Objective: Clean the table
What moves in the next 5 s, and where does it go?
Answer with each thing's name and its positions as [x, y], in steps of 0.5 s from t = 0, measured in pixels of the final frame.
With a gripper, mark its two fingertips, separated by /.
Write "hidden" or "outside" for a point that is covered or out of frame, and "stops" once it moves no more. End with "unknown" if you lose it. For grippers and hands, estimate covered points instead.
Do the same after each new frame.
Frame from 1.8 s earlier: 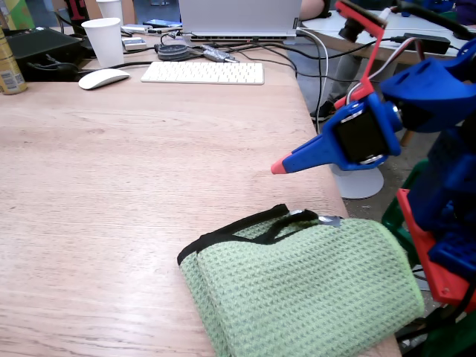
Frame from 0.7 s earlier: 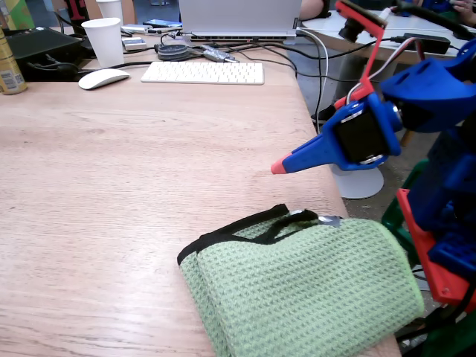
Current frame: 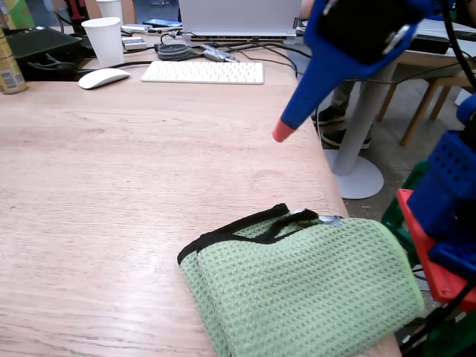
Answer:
green cleaning cloth: [297, 286] [297, 286] [297, 286] [295, 287] [292, 289] [289, 265] [288, 201] [286, 137] [258, 178] [223, 245] [193, 283]
blue gripper with red tips: [277, 139]/[275, 135] [345, 274]/[308, 188] [341, 314]/[301, 209] [312, 301]/[287, 225] [298, 295]/[287, 250] [289, 266]/[287, 242] [288, 203]/[288, 186] [286, 140]/[290, 130] [258, 179]/[260, 167] [223, 245]/[223, 227] [194, 281]/[193, 260]

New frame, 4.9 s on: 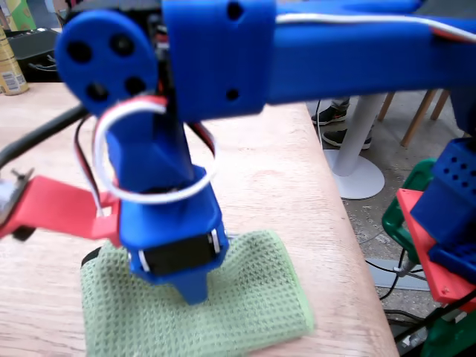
green cleaning cloth: [195, 299] [186, 221] [177, 142] [168, 64] [85, 241] [75, 287] [113, 244] [162, 176] [210, 108] [214, 69] [226, 91]
blue gripper with red tips: [196, 297]/[193, 275] [189, 216]/[190, 200] [183, 135]/[186, 124] [176, 54]/[183, 49] [99, 217]/[108, 203] [91, 268]/[99, 251] [128, 245]/[134, 228] [172, 180]/[177, 168] [216, 115]/[221, 107] [220, 58]/[227, 52] [236, 68]/[242, 58]

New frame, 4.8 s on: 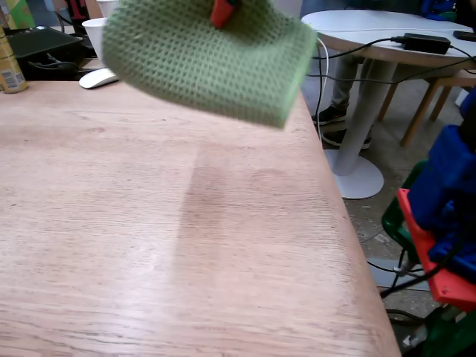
green cleaning cloth: [210, 51] [250, 151] [291, 252] [301, 278] [304, 286] [307, 293] stops
blue gripper with red tips: [216, 25]/[225, 20] [264, 132]/[267, 116] [312, 240]/[308, 212] [313, 240]/[309, 217] [303, 213]/[300, 199] [293, 187]/[292, 181] [291, 181]/[290, 177] stops

